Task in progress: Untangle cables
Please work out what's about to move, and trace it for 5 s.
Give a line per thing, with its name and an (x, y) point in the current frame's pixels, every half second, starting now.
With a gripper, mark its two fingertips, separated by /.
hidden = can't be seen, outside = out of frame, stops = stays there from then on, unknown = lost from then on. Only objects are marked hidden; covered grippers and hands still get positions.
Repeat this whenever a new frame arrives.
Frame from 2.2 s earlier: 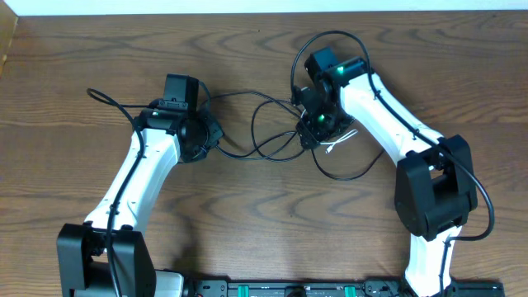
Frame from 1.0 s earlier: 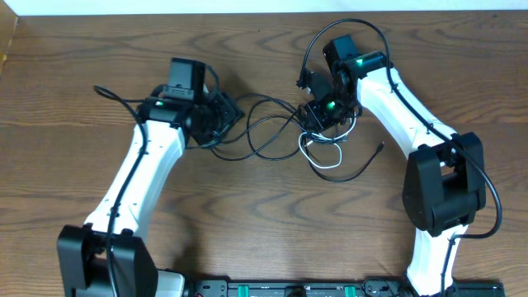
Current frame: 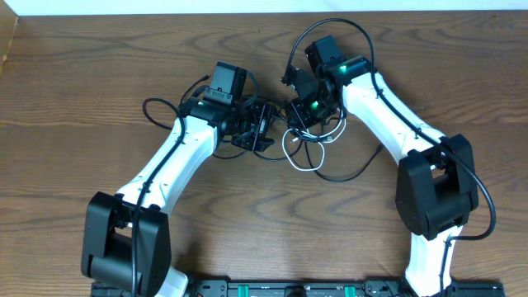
white cable: (312, 144) (310, 146) (309, 147) (309, 148) (311, 139) (302, 116) (298, 107) (308, 107) (312, 107) stops
thin black cable: (272, 128) (271, 125) (271, 123) (271, 122) (271, 122) (258, 124) (247, 128) (246, 133) (254, 134) (255, 139) (254, 142)
black cable with large plugs: (291, 128) (291, 129) (290, 129) (290, 130) (291, 122) (292, 114) (297, 114) (306, 118) (305, 125) stops
robot's left gripper: (273, 140)/(279, 118) (258, 134)/(263, 113) (256, 127)/(260, 106) (259, 119)/(259, 117) (249, 132)/(250, 131) (226, 141)/(226, 140) (189, 136)/(190, 135) (172, 134)/(172, 133) (191, 152)/(201, 134) (185, 132)/(209, 109) (222, 129)/(246, 111)
robot's right gripper: (289, 123)/(289, 123) (283, 127)/(283, 127) (283, 127)/(283, 127) (283, 127)/(283, 127) (287, 113)/(287, 113) (320, 88)/(320, 88) (372, 87)/(372, 87) (393, 97)/(393, 97) (358, 103)/(372, 106) (327, 110)/(343, 107) (311, 113)/(325, 106)

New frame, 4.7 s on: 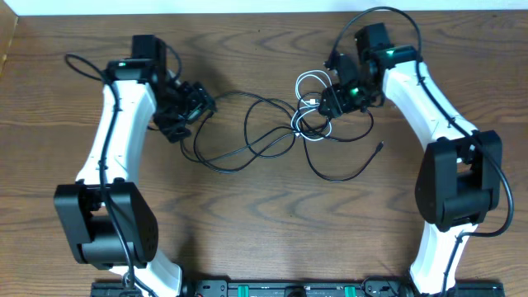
white cable: (312, 107) (312, 109) (311, 109) (311, 110) (309, 109) (300, 108) (304, 97) (306, 97) (308, 97) stops
thin black cable: (254, 142) (254, 142) (257, 142) (261, 143) (260, 142) (260, 136) (260, 134) (262, 133) stops
black cable with large plugs: (304, 126) (304, 126) (304, 127) (303, 127) (299, 129) (293, 125) (296, 117) stops
robot's left gripper: (192, 132)/(217, 110) (238, 130)/(260, 114) (256, 137)/(278, 122) (269, 141)/(288, 126) (268, 138)/(281, 133) (264, 149)/(267, 148) (255, 148)/(257, 147) (254, 107)/(268, 110) (288, 116)/(301, 124) (297, 106)/(309, 116) (302, 109)/(309, 114)
robot's right gripper: (319, 110)/(336, 105) (310, 115)/(322, 108) (311, 120)/(322, 112) (316, 118)/(316, 118) (305, 119)/(305, 119) (300, 106)/(300, 106) (313, 90)/(313, 90) stops

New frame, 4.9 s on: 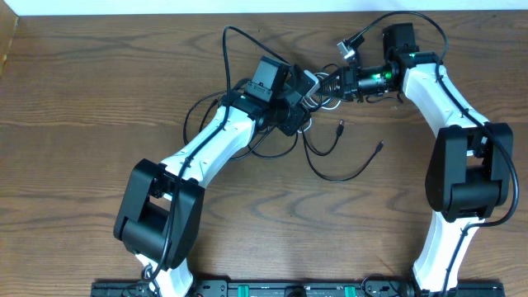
white cable: (313, 97) (310, 94) (309, 108) (310, 114) (300, 113) (293, 117) (289, 115) (285, 111) (281, 112) (277, 114) (275, 116)
thin black cable: (264, 134) (266, 136) (268, 133) (267, 131) (257, 128) (242, 142) (241, 150) (243, 155) stops
black cable with large plugs: (299, 116) (299, 112) (295, 117) (294, 119) (291, 121) (282, 125) (278, 124) (276, 123) (273, 122) stops
robot's left gripper: (299, 108)/(309, 116) (307, 111)/(308, 112) (284, 105)/(285, 106) (250, 93)/(252, 94) (193, 78)/(194, 78) (172, 98)/(179, 96) (194, 114)/(218, 108) (255, 112)/(278, 110) (279, 114)/(302, 104) (298, 110)/(312, 90) (307, 106)/(314, 82)
robot's right gripper: (314, 89)/(314, 89) (314, 89)/(314, 89) (326, 87)/(326, 87) (344, 94)/(344, 94) (366, 99)/(366, 99) (366, 100)/(368, 100) (359, 100)/(359, 100) (332, 92)/(332, 92) (324, 82)/(324, 82) (322, 79)/(322, 79) (318, 80)/(318, 80)

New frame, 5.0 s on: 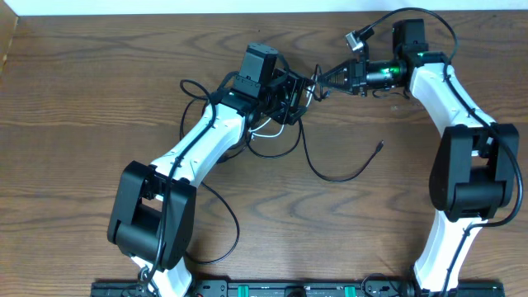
robot's left gripper: (307, 106)/(314, 82) (306, 107)/(311, 87) (314, 107)/(318, 86) (319, 105)/(321, 93) (318, 99)/(319, 98) (313, 97)/(313, 95) (303, 96)/(303, 94) (304, 97)/(304, 95) (305, 97)/(305, 96) (298, 102)/(299, 100) (306, 102)/(306, 101)
robot's right gripper: (318, 80)/(318, 80) (315, 81)/(315, 81) (315, 81)/(315, 81) (315, 81)/(315, 81) (315, 81)/(315, 81) (322, 95)/(322, 95) (341, 110)/(341, 110) (330, 99)/(341, 102) (321, 95)/(330, 100) (320, 97)/(330, 104) (309, 97)/(320, 102)

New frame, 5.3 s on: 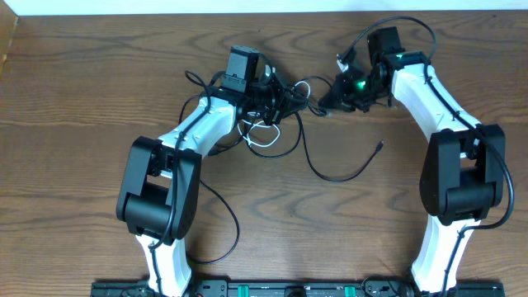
white cable: (267, 124) (272, 126) (273, 127) (272, 127) (271, 127) (269, 127) (267, 127) (262, 125) (262, 120) (268, 107) (280, 96)
black cable with large plugs: (271, 120) (279, 123) (280, 122) (282, 122) (282, 122) (281, 122) (280, 122) (279, 122) (282, 108) (290, 94) (300, 93)
robot's left gripper: (306, 102)/(307, 101) (295, 95)/(295, 94) (291, 116)/(301, 100) (252, 103)/(268, 89) (220, 121)/(240, 110) (220, 129)/(240, 119) (218, 130)/(239, 120) (219, 130)/(239, 120) (225, 121)/(245, 112) (227, 114)/(244, 103) (223, 118)/(240, 107)
robot's right gripper: (320, 105)/(320, 105) (338, 111)/(338, 111) (338, 105)/(338, 105) (343, 97)/(362, 100) (292, 110)/(310, 111) (262, 125)/(281, 126) (269, 121)/(273, 122) (265, 121)/(265, 121) (276, 78)/(276, 78) (316, 17)/(316, 17) outside

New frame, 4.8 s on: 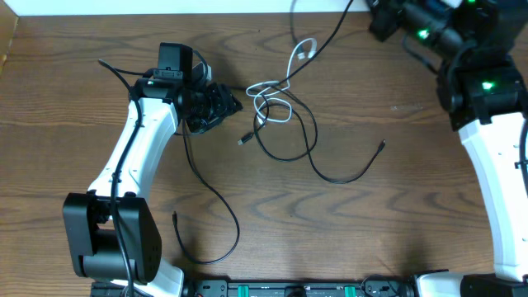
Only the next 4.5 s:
white cable: (276, 92) (287, 100) (296, 106) stops
black cable with large plugs: (298, 89) (303, 98) (308, 104) (312, 94) (331, 83) (361, 84) (375, 93) (377, 96) stops
robot's right gripper: outside outside (348, 32)/(348, 32) outside outside (484, 10)/(484, 10) (511, 77)/(511, 77) (486, 89)/(511, 102) (461, 37)/(483, 43) (360, 63)/(375, 64)

